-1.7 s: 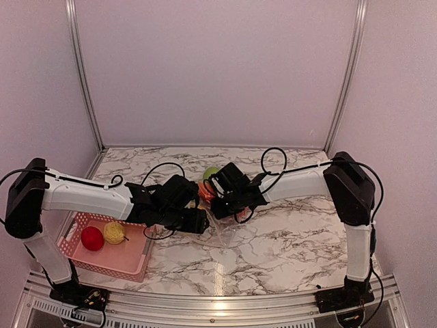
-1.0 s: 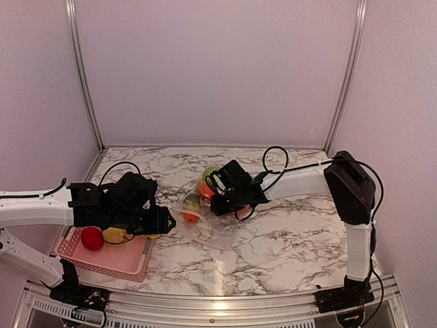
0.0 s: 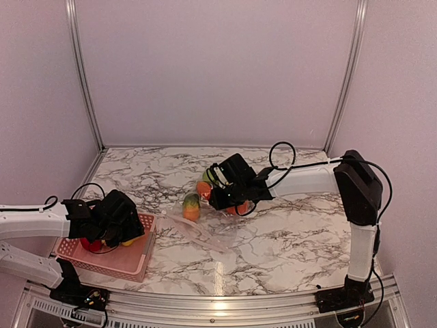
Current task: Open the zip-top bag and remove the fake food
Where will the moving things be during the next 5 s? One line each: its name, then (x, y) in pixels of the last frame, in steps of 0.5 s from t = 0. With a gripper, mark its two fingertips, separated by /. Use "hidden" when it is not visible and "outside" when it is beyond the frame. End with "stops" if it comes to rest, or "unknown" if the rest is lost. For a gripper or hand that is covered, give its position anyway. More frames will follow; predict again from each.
bright yellow fake fruit: (131, 238) (134, 241) (136, 243) stops
green and orange fake papaya: (191, 206) (191, 207) (191, 207) (192, 209) (195, 213) (197, 216) (197, 217) (197, 217) (195, 218) (196, 219) (196, 223)
robot's left gripper: (123, 236)/(143, 227) (123, 227)/(146, 218) (134, 218)/(156, 211) (148, 214)/(172, 211) (158, 215)/(182, 214) (173, 223)/(190, 224) (184, 229)/(195, 230) (188, 233)/(197, 234) (183, 235)/(191, 236) stops
robot's right gripper: (210, 202)/(218, 200) (202, 189)/(210, 187) (189, 186)/(197, 184) (191, 193)/(198, 191) (192, 195)/(199, 193) (194, 199)/(201, 196) (195, 196)/(203, 193) (195, 203)/(203, 200) (194, 204)/(202, 201) (194, 206)/(202, 203) (198, 215)/(206, 211)

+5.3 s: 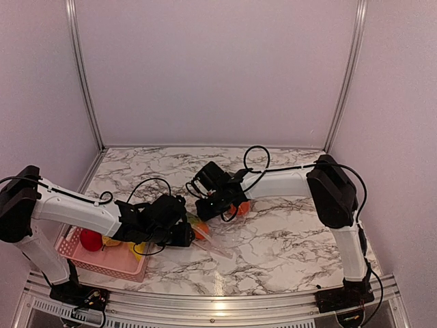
green and orange fake papaya: (195, 226) (194, 229) (194, 230) (194, 230) hidden hidden hidden (196, 225) (191, 226) (177, 227) (156, 219)
robot's left gripper: (183, 236)/(194, 236) (187, 230)/(199, 230) (185, 232)/(199, 232) (183, 232)/(201, 232) (183, 234)/(204, 235) (184, 234)/(203, 236) (185, 231)/(201, 233) (188, 232)/(204, 235) (183, 237)/(198, 240) (168, 239)/(183, 242) (150, 236)/(166, 235)
robot's right gripper: (198, 216)/(206, 212) (199, 220)/(207, 217) (202, 224)/(209, 221) (202, 226)/(209, 222) (201, 225)/(208, 222) (200, 225)/(208, 221) (202, 219)/(210, 217) (205, 212)/(213, 210) stops

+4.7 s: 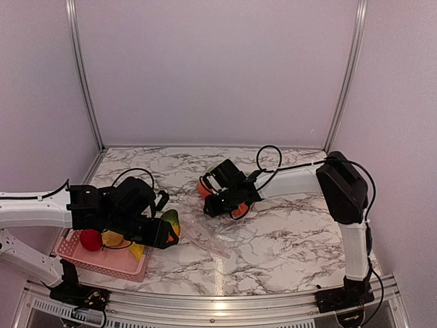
green and orange fake papaya: (170, 225) (146, 215) hidden (137, 228) (136, 228) (135, 229) (135, 229) (135, 229) (135, 229) (135, 229) hidden
robot's left gripper: (162, 239)/(177, 241) (142, 234)/(157, 230) (127, 231)/(140, 223) (124, 234)/(142, 220) (120, 229)/(139, 215) (128, 215)/(148, 205) (145, 213)/(166, 207) (164, 215)/(187, 212) (168, 218)/(190, 215) (169, 218)/(191, 216) (168, 222)/(190, 220)
robot's right gripper: (205, 211)/(212, 209) (204, 211)/(212, 209) (204, 212)/(212, 210) (205, 212)/(212, 210) (205, 211)/(212, 209) (205, 196)/(212, 194) (223, 184)/(232, 182) (235, 191)/(243, 189) (234, 193)/(242, 192) (233, 195)/(242, 195) (228, 195)/(237, 195)

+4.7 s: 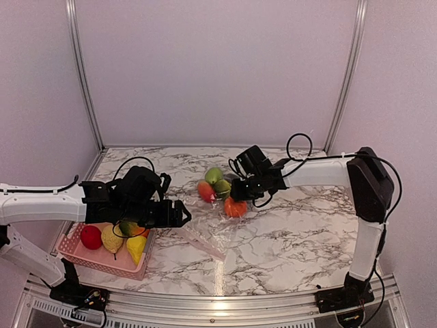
orange fake pumpkin: (236, 206) (234, 207) (233, 208) (232, 208) (232, 208) (232, 208) (230, 207) (228, 206) (227, 207) (225, 210) (221, 212)
robot's left gripper: (168, 219)/(191, 217) (169, 223)/(191, 222) (173, 235)/(193, 237) (175, 239)/(196, 242) (177, 241)/(196, 244) (177, 242)/(196, 246) (177, 243)/(196, 246) (181, 243)/(196, 246) (187, 241)/(196, 243) (192, 236)/(201, 237) (192, 234)/(202, 235)
robot's right gripper: (231, 195)/(240, 194) (230, 194)/(239, 194) (229, 195)/(239, 195) (226, 195)/(240, 194) (233, 190)/(242, 190) (237, 198)/(242, 198) (236, 196)/(241, 196) (234, 195)/(239, 195) (232, 196)/(238, 196) (230, 199)/(237, 198) (233, 205)/(240, 203)

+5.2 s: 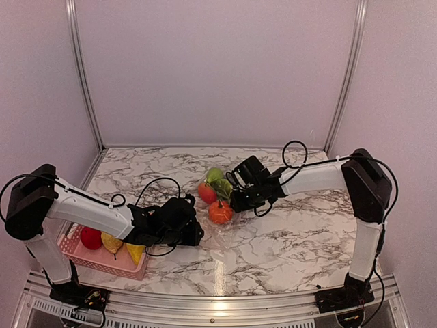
orange fake pumpkin: (221, 212) (219, 212) (217, 213) (216, 213) (216, 213) (215, 213) (213, 213) stops
robot's left gripper: (193, 233)/(203, 234) (189, 237)/(199, 238) (188, 238)/(198, 238) (188, 238)/(198, 238) (188, 238)/(198, 238) (190, 236)/(200, 236) (190, 236)/(200, 236) (189, 235)/(199, 236) (186, 232)/(199, 233) (187, 229)/(200, 229) (190, 225)/(203, 225)
robot's right gripper: (231, 206)/(241, 204) (228, 212)/(244, 207) (234, 198)/(244, 196) (222, 202)/(231, 200) (221, 203)/(227, 202) (224, 202)/(226, 201) (224, 203)/(226, 203) (222, 208)/(222, 207) (222, 210)/(225, 209) (220, 198)/(227, 196) (206, 199)/(216, 197)

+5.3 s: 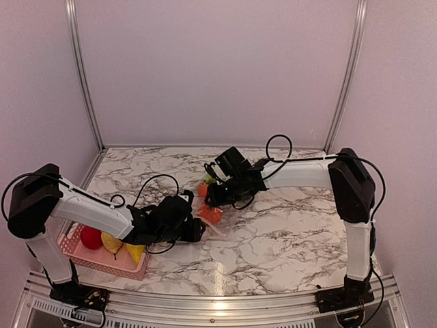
bright yellow fake fruit: (136, 248) (136, 248) (136, 248) (136, 248) (136, 248) (136, 248) (136, 248) (136, 248) (135, 249) (132, 253) (129, 255)
orange fake pumpkin: (210, 214) (210, 215) hidden hidden hidden (208, 222) (196, 224) (166, 225) (139, 228) (123, 239) (116, 242)
robot's left gripper: (190, 226)/(204, 227) (195, 221)/(213, 222) (196, 219)/(218, 222) (197, 219)/(218, 222) (197, 219)/(217, 222) (195, 221)/(216, 224) (186, 224)/(206, 226) (154, 219)/(176, 216) (123, 239)/(142, 229) (112, 245)/(130, 233) (104, 248)/(123, 236)
robot's right gripper: (205, 202)/(214, 201) (204, 205)/(213, 204) (204, 209)/(212, 209) (206, 209)/(216, 208) (208, 202)/(224, 203) (216, 198)/(235, 200) (218, 195)/(237, 196) (218, 195)/(237, 196) (218, 186)/(238, 186) stops

